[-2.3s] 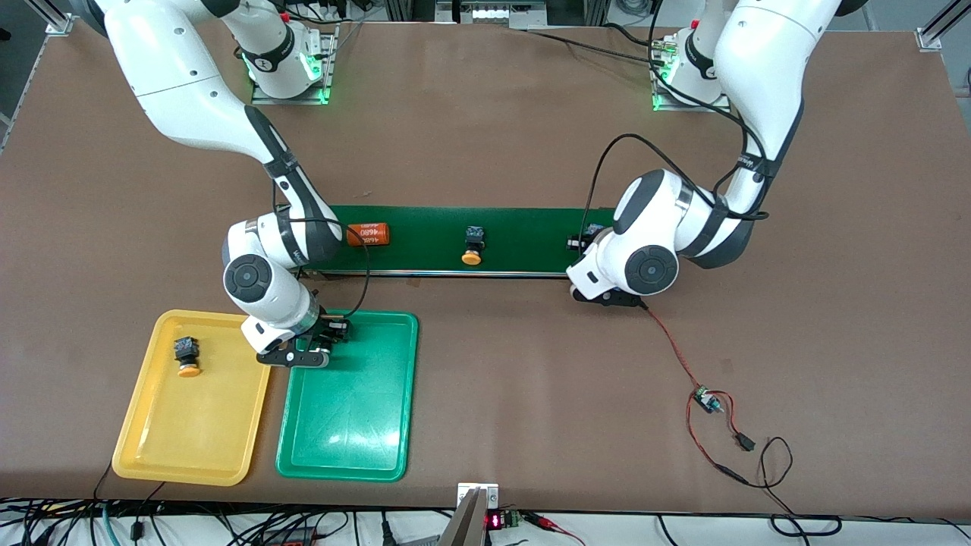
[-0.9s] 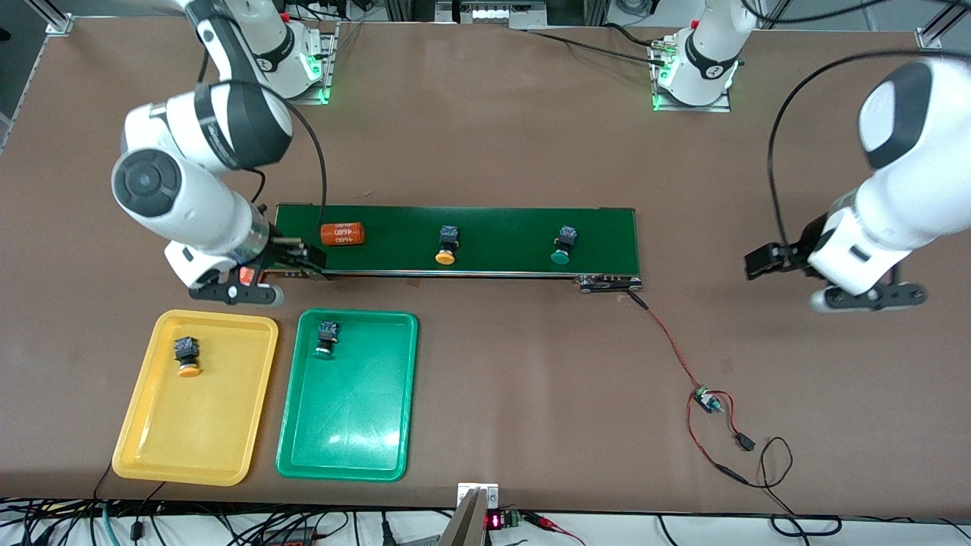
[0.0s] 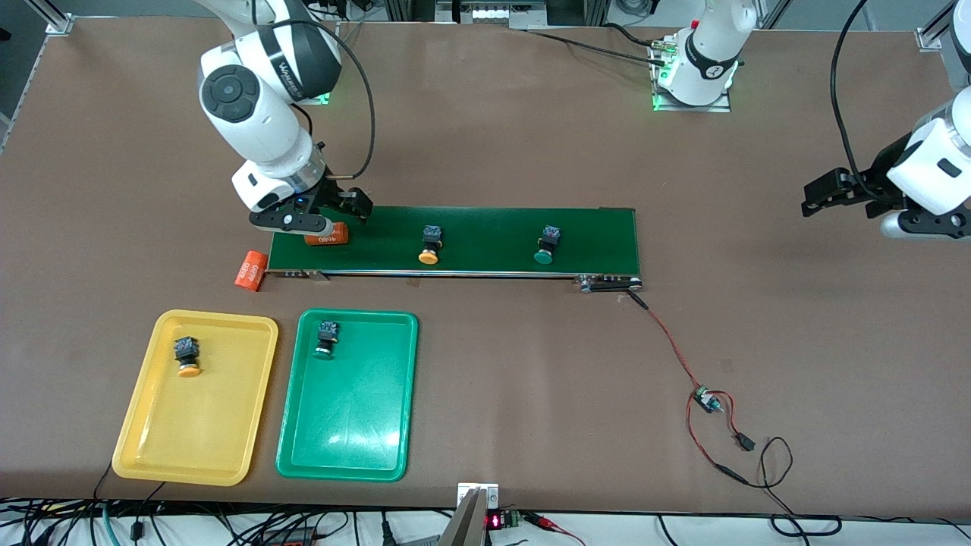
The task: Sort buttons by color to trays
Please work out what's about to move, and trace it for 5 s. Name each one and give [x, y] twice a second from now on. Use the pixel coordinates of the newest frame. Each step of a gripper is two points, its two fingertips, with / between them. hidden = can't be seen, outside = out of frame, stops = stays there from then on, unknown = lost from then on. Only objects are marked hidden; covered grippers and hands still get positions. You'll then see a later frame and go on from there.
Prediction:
yellow push button: [431, 244] [423, 244] [414, 244] [405, 244] [395, 244] [386, 244] [378, 244] [369, 244] [314, 266] [255, 288] [226, 305]
green push button: [548, 244] [539, 244] [531, 244] [522, 244] [513, 244] [504, 244] [495, 244] [486, 244] [477, 243] [469, 243] [460, 243]
orange cylinder: [326, 234] [318, 234] [309, 234] [300, 234] [290, 234] [281, 236] [273, 238] [260, 234] hidden [182, 212] [155, 214]
robot's right gripper: [317, 216]/[360, 221] [337, 213]/[377, 222] [359, 216]/[397, 226] [357, 225]/[397, 233] [356, 232]/[397, 237] [355, 241]/[395, 246] [361, 242]/[395, 246] [365, 249]/[383, 252] [329, 263]/[349, 265] [247, 288]/[269, 287] [217, 304]/[238, 302]

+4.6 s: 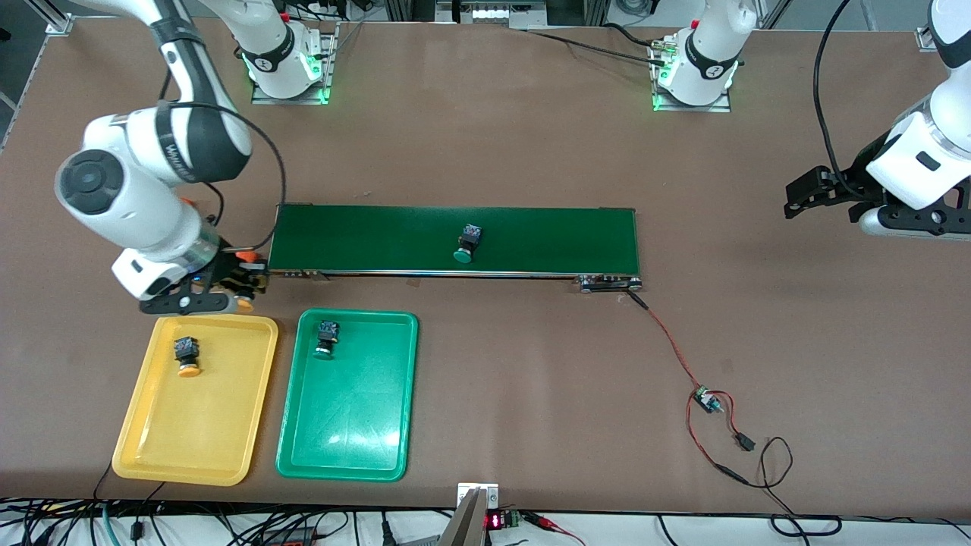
yellow push button: [246, 291] [223, 307] [203, 324] [202, 334] [206, 343] [210, 351] stops
green push button: [467, 243] [459, 243] [451, 243] [443, 243] [435, 243] [427, 243] [418, 243] [409, 243] [400, 243] [392, 243] [384, 243]
orange cylinder: [182, 212] [150, 214] hidden hidden hidden [73, 202] stops
robot's right gripper: [237, 290]/[259, 289] [214, 308]/[236, 306] [194, 329]/[216, 326] [184, 339]/[204, 335] [196, 348]/[216, 345] [191, 353]/[217, 349] [183, 354]/[225, 349] [208, 323]/[255, 321] [240, 255]/[286, 258] [292, 217]/[334, 223] [313, 218]/[354, 225]

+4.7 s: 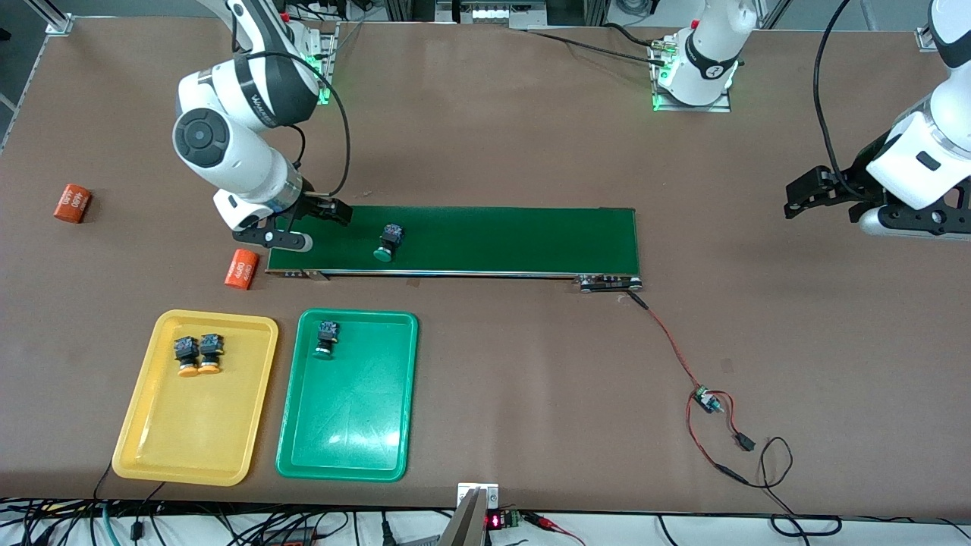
green push button: [388, 243] [380, 243] [372, 243] [364, 243] [356, 243] [348, 244] [337, 251] [311, 267] [310, 313] [336, 351] [351, 363]
robot's right gripper: [302, 216]/[344, 222] [316, 221]/[356, 229] [331, 223]/[369, 232] [333, 229]/[371, 237] [332, 233]/[370, 241] [340, 241]/[360, 246] [328, 250]/[346, 254] [294, 266]/[317, 267] [295, 320]/[318, 318] [324, 362]/[344, 359] [338, 368]/[357, 365]

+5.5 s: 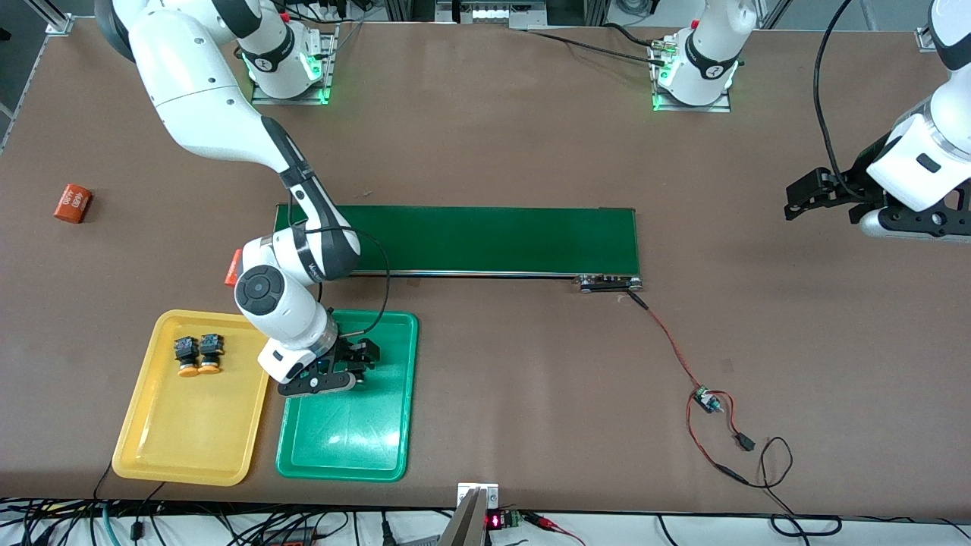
robot's right gripper: [328, 371]/[369, 365] [325, 375]/[367, 369] [289, 344]/[338, 339] [216, 296]/[272, 293] [121, 215]/[184, 213] [70, 149]/[137, 148] [102, 154]/[163, 152] [124, 185]/[181, 183] [122, 181]/[179, 181] [108, 180]/[165, 183] [105, 181]/[162, 184]

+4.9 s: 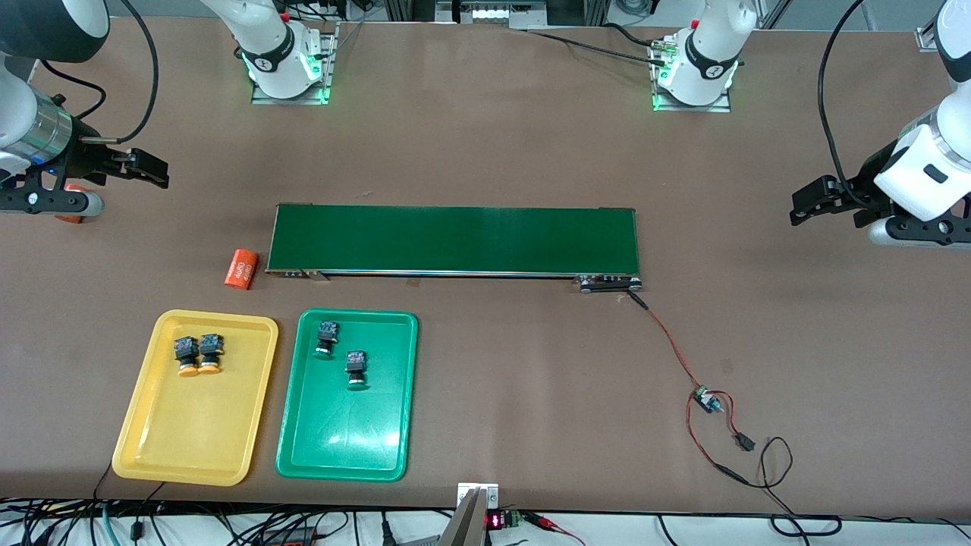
robot's right gripper: [106, 180]/[164, 183] [95, 183]/[153, 186] [85, 177]/[143, 181] [84, 176]/[142, 179] [85, 176]/[142, 179] [85, 176]/[142, 180] [85, 188]/[143, 191] [102, 193]/[160, 193] stops

